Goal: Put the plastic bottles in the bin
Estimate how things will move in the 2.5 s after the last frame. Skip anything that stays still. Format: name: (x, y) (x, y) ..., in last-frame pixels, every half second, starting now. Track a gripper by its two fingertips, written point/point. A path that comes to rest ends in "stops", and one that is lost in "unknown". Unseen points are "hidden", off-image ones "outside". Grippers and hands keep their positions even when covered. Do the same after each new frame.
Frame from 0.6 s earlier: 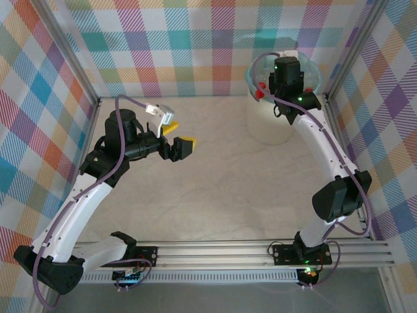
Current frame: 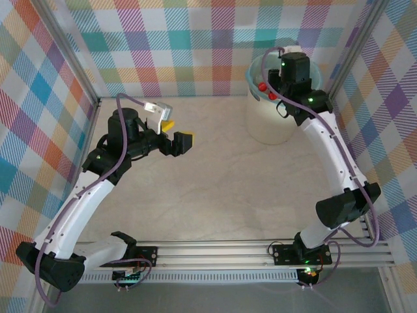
robot's left gripper: (174, 123)/(193, 134) (165, 124)/(185, 130) (159, 127)/(179, 130) (120, 135)/(146, 130) (113, 175)/(137, 168) (127, 159)/(149, 155)
robot's right gripper: (276, 73)/(290, 73) (277, 82)/(291, 83) (281, 81)/(297, 84) (289, 74)/(316, 81) (280, 156)/(305, 157) (274, 159)/(296, 158)

